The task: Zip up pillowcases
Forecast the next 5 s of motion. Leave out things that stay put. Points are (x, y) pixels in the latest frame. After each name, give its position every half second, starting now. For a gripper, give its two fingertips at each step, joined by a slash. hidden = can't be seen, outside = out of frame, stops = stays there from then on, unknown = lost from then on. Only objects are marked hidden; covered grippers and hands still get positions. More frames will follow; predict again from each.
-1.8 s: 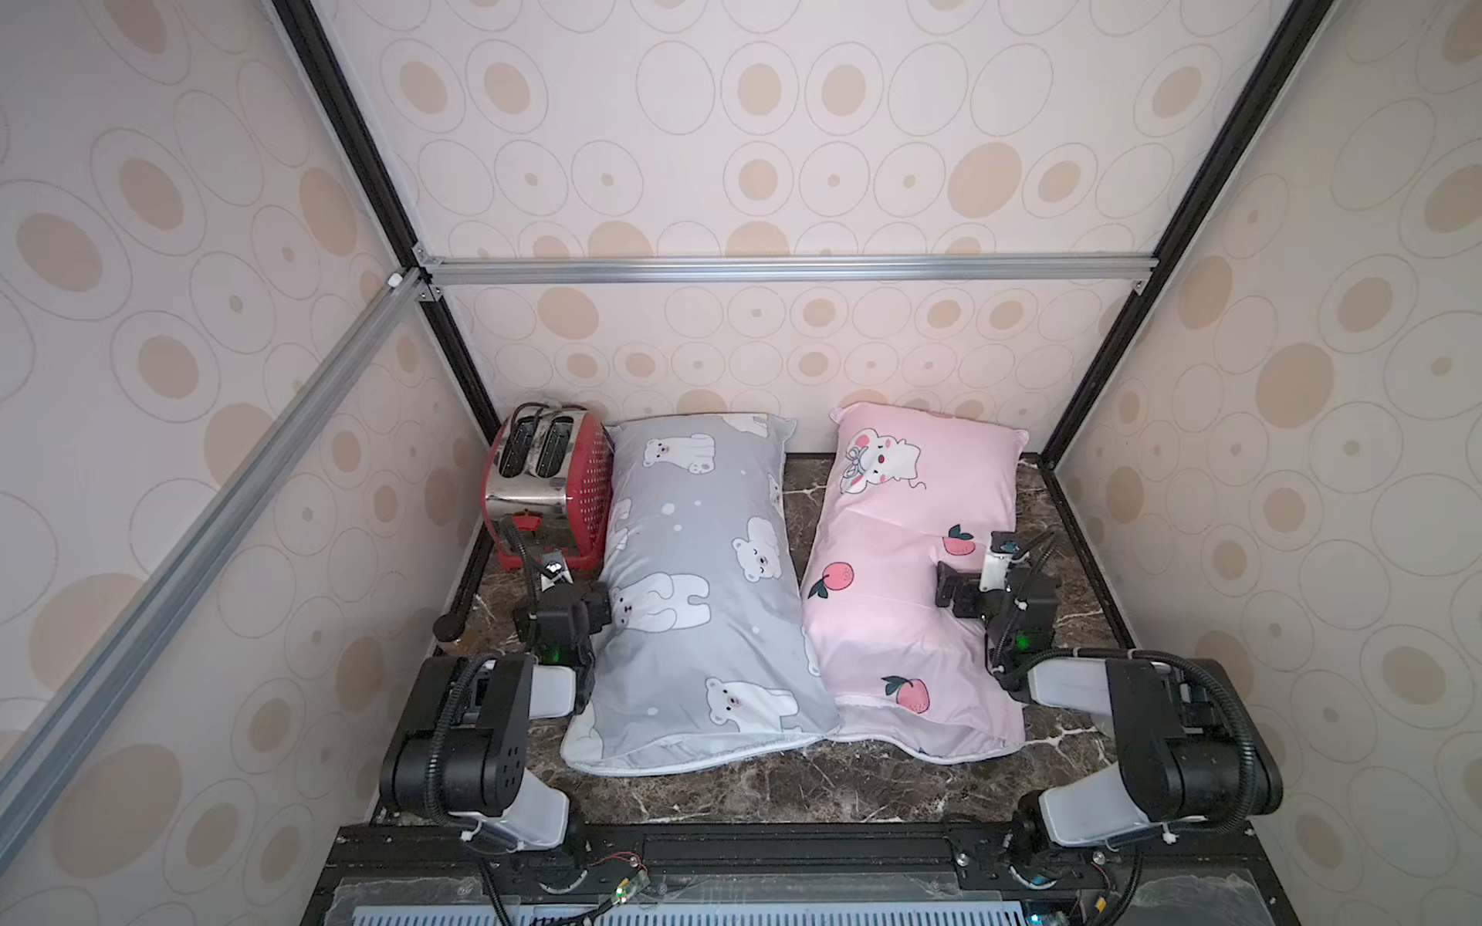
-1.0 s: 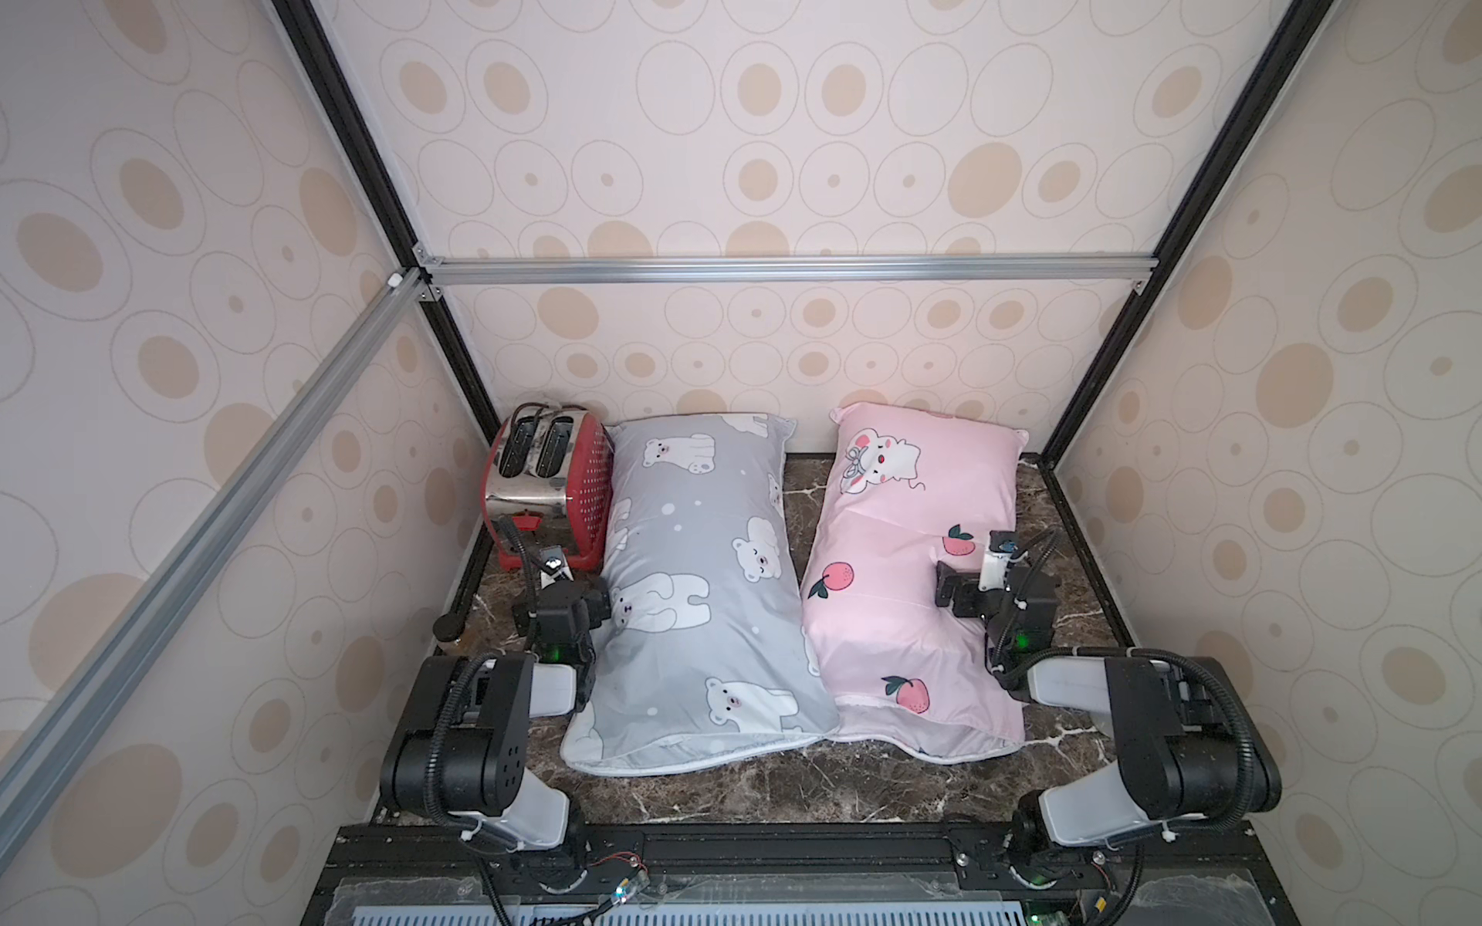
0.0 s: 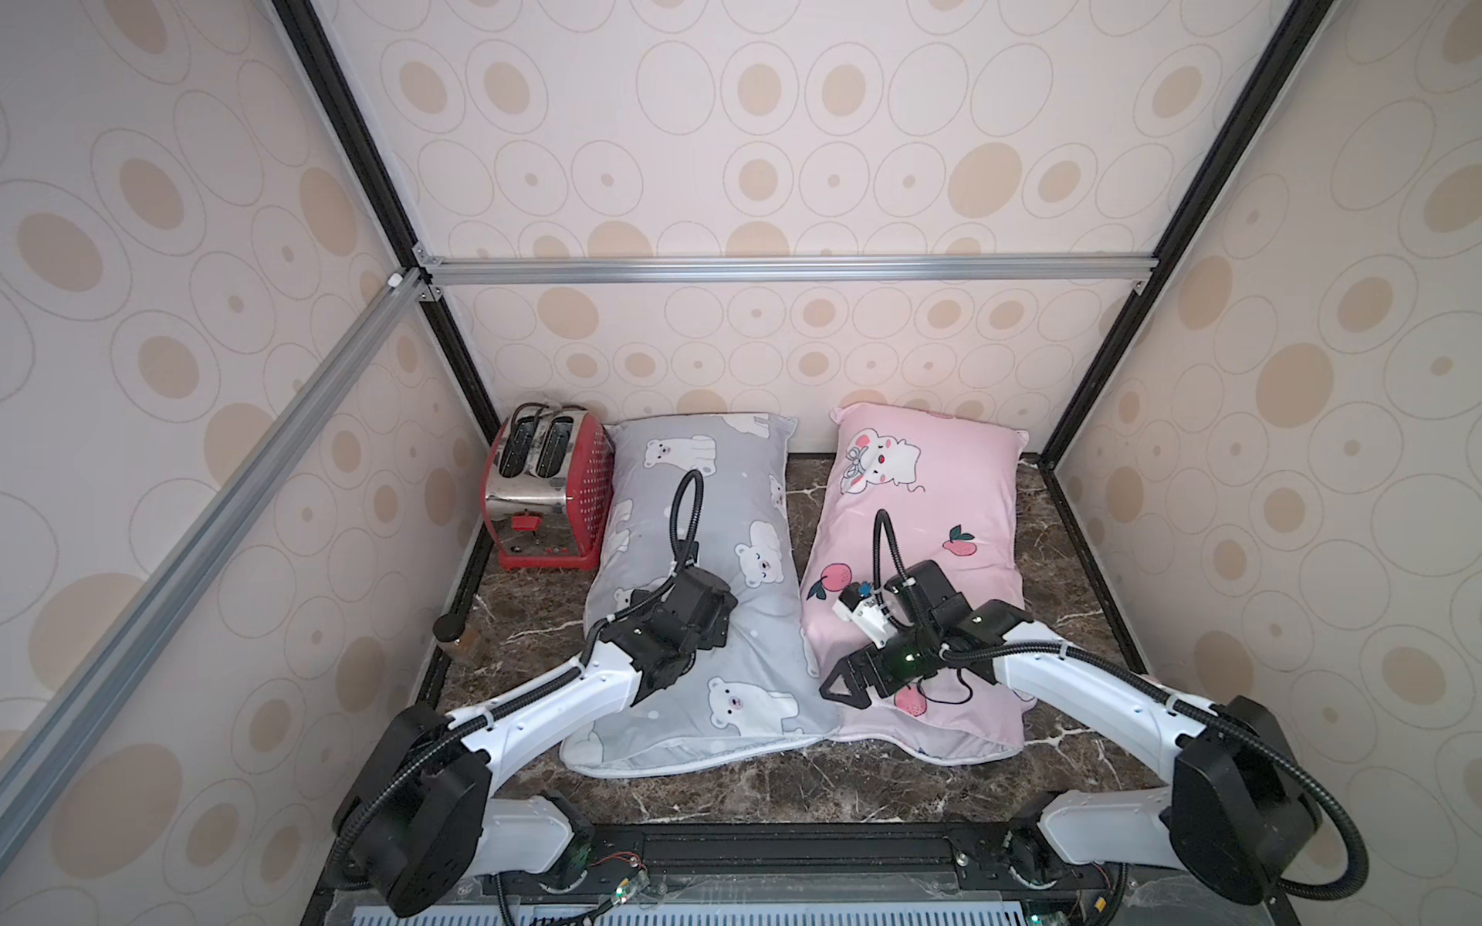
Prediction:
left gripper: (690, 607)/(729, 625) (690, 595)/(725, 609) (690, 595)/(725, 609) (693, 594)/(726, 608) (694, 598)/(725, 612) (688, 623)/(717, 640) (683, 647)/(710, 667) (719, 662)/(735, 686) (783, 671)/(782, 698) (790, 676)/(780, 697) (801, 672)/(791, 692)
right gripper: (822, 688)/(861, 706) (804, 704)/(843, 715) (813, 694)/(852, 706) (811, 702)/(843, 713) (811, 708)/(837, 717) (816, 704)/(842, 714) (820, 701)/(848, 712) (811, 691)/(836, 703) (793, 677)/(814, 691) (799, 676)/(815, 685) (807, 675)/(819, 685)

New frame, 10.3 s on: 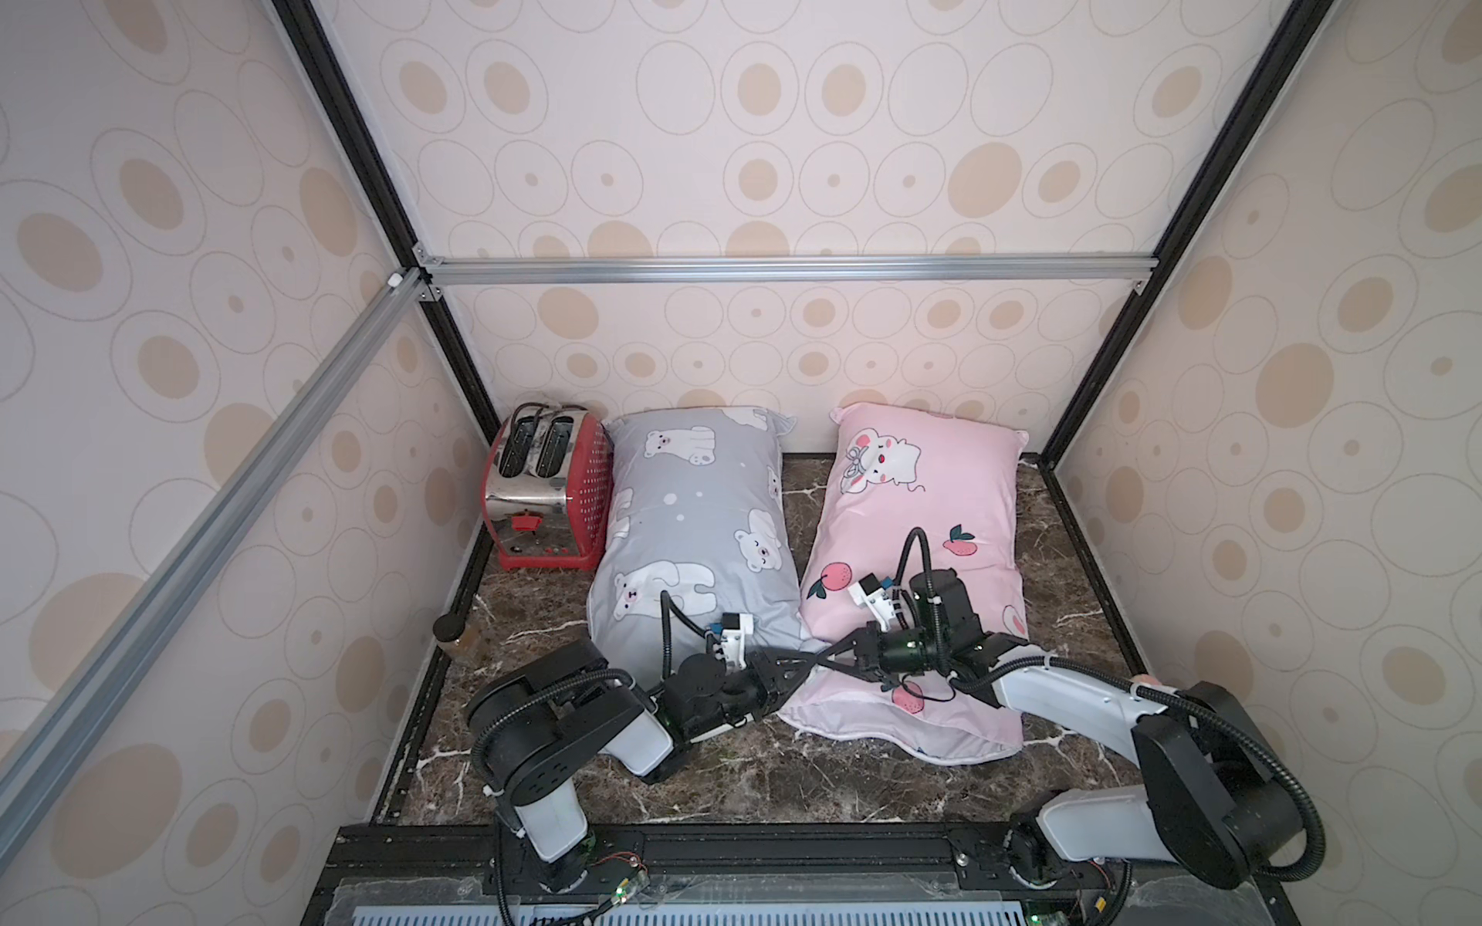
left gripper: (817, 660)/(811, 669) (820, 660)/(815, 668) (821, 660)/(817, 667) (819, 661)/(816, 668) (801, 665)/(799, 672) (733, 694)/(734, 701) (657, 729)/(660, 736) (667, 718)/(670, 725) (712, 677)/(727, 686) (785, 611)/(822, 622) (783, 626)/(823, 635)
right gripper: (815, 655)/(820, 664) (819, 658)/(824, 666) (823, 659)/(828, 666) (827, 658)/(830, 665) (829, 652)/(832, 659) (831, 638)/(834, 645) (833, 626)/(836, 633) (843, 634)/(846, 641) (873, 622)/(875, 639) (921, 596)/(921, 631) (911, 605)/(910, 644)

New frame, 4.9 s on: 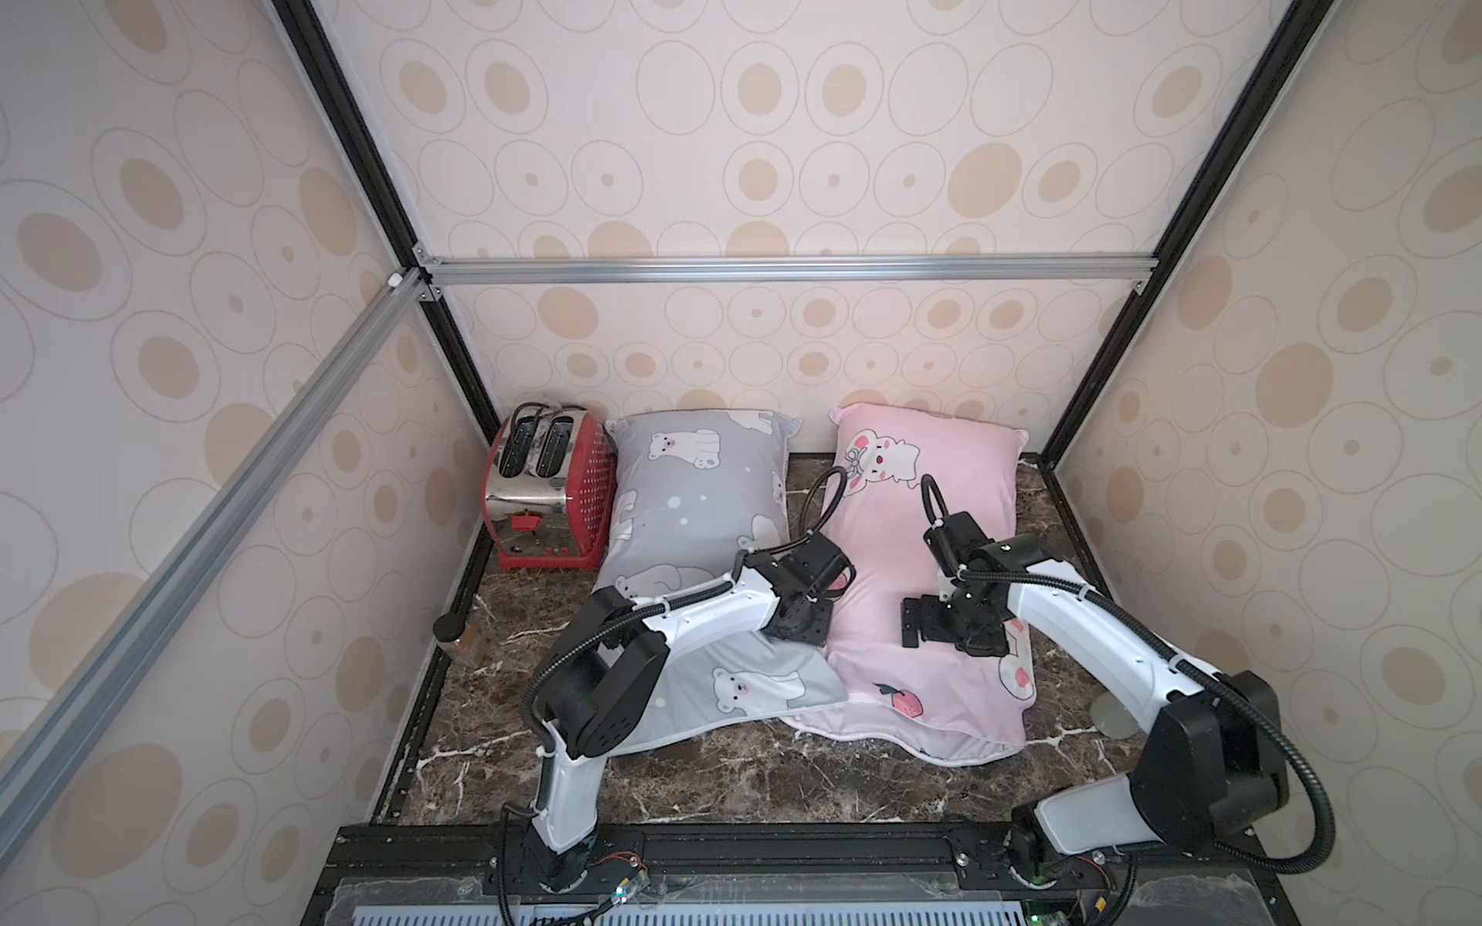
grey bear-print pillow: (699, 583) (680, 579) (662, 574) stops
pink strawberry-print pillow: (917, 583) (899, 581) (882, 579) stops
left gripper: (783, 630)/(822, 639) (789, 600)/(829, 609) (795, 572)/(837, 581) (815, 576)/(855, 586) (803, 567)/(842, 574) (801, 565)/(840, 572) (794, 572)/(832, 576) (827, 642)/(847, 632) (863, 681)/(879, 668) (881, 694)/(893, 682) (881, 694)/(892, 685)
right gripper: (908, 604)/(908, 644) (929, 607)/(923, 646) (946, 609)/(934, 648) (894, 613)/(878, 653) (904, 646)/(902, 679) (886, 689)/(922, 708) (906, 714)/(931, 730) (915, 725)/(926, 734) stops

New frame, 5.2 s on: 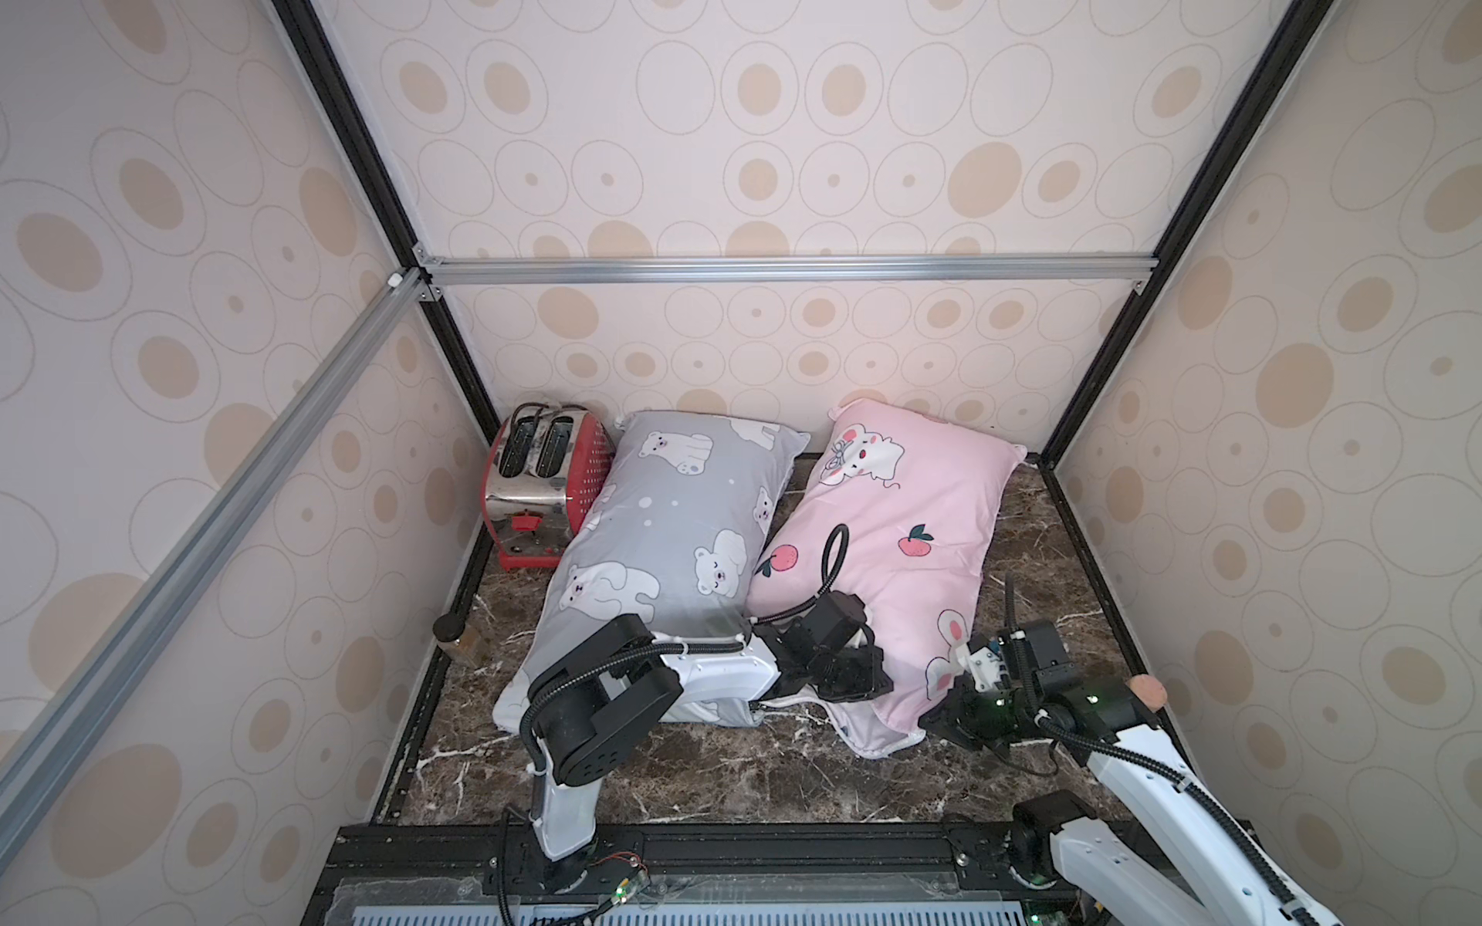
left gripper: (880, 694)/(892, 685) (886, 697)/(896, 687) (882, 696)/(892, 685) (875, 698)/(886, 686) (882, 715)/(894, 701) (881, 703)/(885, 701) (894, 674)/(878, 692) stops
right gripper: (917, 720)/(924, 727) (909, 698)/(916, 706) (900, 688)/(907, 697) (913, 697)/(920, 704) (894, 685)/(901, 692) (905, 687)/(912, 696) (902, 691)/(907, 700) (904, 678)/(908, 685) stops

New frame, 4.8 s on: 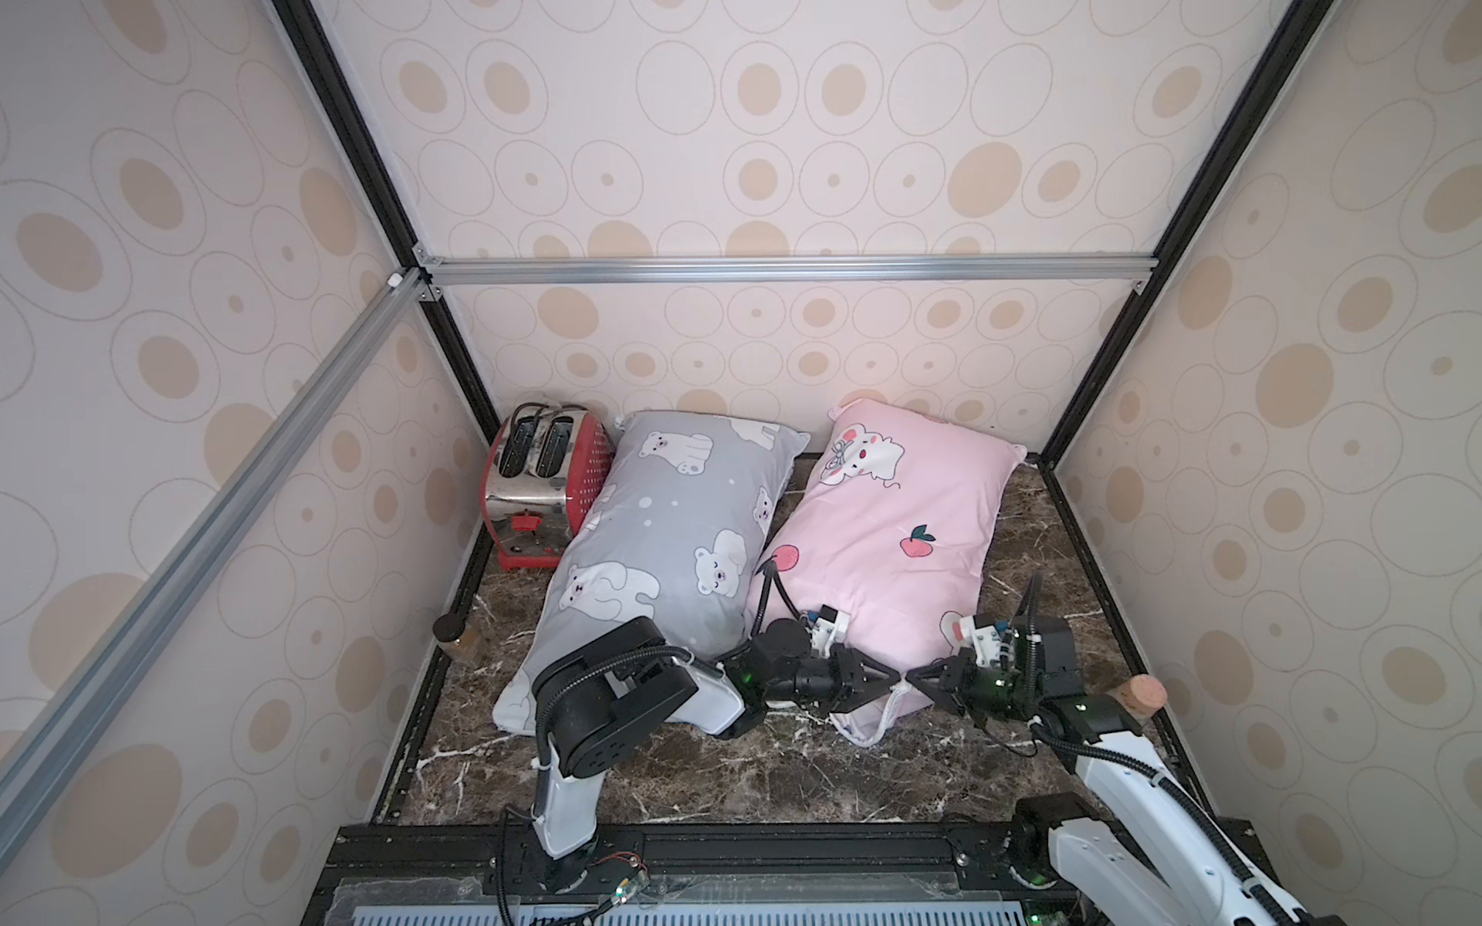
left gripper: (903, 676)/(892, 688) (903, 676)/(894, 688) (903, 678)/(896, 685) (902, 679)/(896, 686) (901, 680)/(896, 687) (901, 681)/(897, 688) (901, 687)/(896, 693) (895, 698)/(890, 705) (879, 707)/(874, 716) (844, 709)/(839, 719) (824, 703)/(819, 712)
right gripper: (905, 671)/(908, 678) (905, 674)/(908, 681) (905, 676)/(908, 683) (906, 676)/(909, 683) (907, 676)/(910, 683) (908, 677)/(910, 683) (910, 681)/(912, 688) (916, 686)/(918, 693) (926, 694)/(929, 701) (952, 694)/(954, 701) (986, 671)/(989, 678)

